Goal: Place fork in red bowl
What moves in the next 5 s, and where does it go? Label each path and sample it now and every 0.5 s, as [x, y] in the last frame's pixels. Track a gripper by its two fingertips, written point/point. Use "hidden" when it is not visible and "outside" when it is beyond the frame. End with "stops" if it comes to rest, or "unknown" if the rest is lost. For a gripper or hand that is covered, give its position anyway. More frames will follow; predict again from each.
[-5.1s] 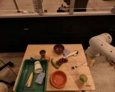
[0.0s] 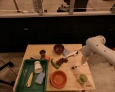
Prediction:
robot's right gripper: [82, 63]/[79, 51] [81, 62]/[78, 51] [80, 62]/[78, 50] [78, 61]/[77, 50] [77, 61]/[76, 51] [76, 62]/[76, 51] [76, 62]/[75, 52] [75, 63]/[74, 52] [76, 65]/[74, 54] [77, 66]/[75, 56] [77, 67]/[75, 57]

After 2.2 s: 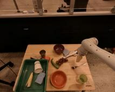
robot's right gripper: [77, 61]/[76, 51] [76, 62]/[75, 51] [75, 62]/[74, 52] [75, 64]/[74, 53] [77, 65]/[75, 55] [77, 66]/[75, 56] [78, 68]/[75, 58] [78, 69]/[76, 58] [79, 69]/[77, 59] stops

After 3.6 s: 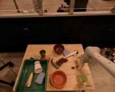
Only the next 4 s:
metal fork: [79, 66] [78, 66] [78, 66] [77, 65] [77, 65] [76, 65] [76, 65] [76, 64] [75, 64]
robot's right gripper: [78, 69]/[76, 59] [79, 69]/[77, 59] [79, 69]/[77, 59] [79, 70]/[77, 60] [78, 68]/[77, 60] [78, 66]/[77, 62] [78, 65]/[77, 63] [77, 63]/[77, 62] [76, 63]/[75, 62]

